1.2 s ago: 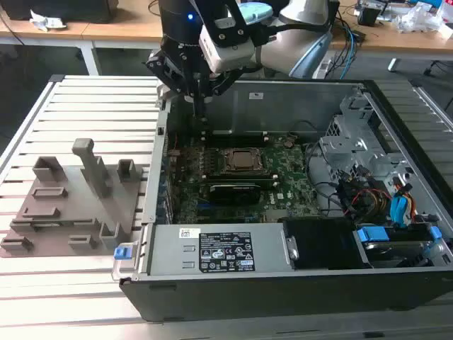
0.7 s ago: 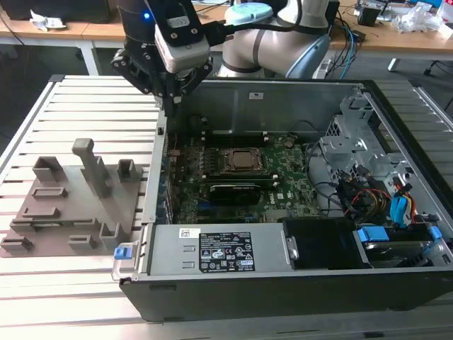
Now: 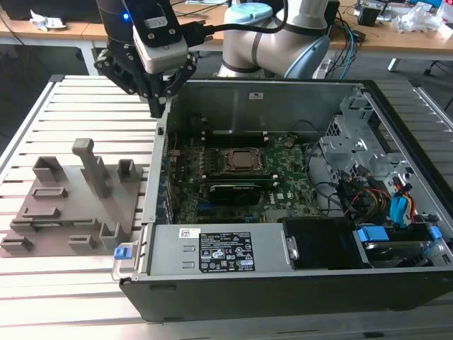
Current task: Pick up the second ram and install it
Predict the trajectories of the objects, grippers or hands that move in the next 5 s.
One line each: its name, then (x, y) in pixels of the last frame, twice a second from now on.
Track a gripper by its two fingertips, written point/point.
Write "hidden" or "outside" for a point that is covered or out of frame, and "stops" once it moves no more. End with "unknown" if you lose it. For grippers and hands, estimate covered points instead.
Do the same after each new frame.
gripper: (158, 125)/(158, 125) (150, 126)/(150, 126) (143, 126)/(143, 126) (138, 127)/(137, 127) (130, 127)/(130, 127) (124, 127)/(123, 127) (115, 128)/(114, 128) (106, 128)/(106, 128) (96, 128)/(96, 128) (86, 129)/(86, 129) (75, 130)/(75, 129)

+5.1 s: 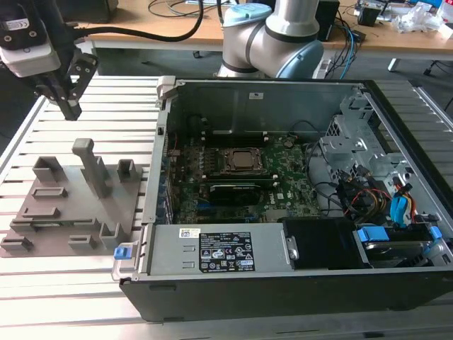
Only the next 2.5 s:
gripper: (73, 130)/(73, 130) (64, 130)/(64, 130) (45, 135)/(45, 135) (32, 148)/(31, 148) stops

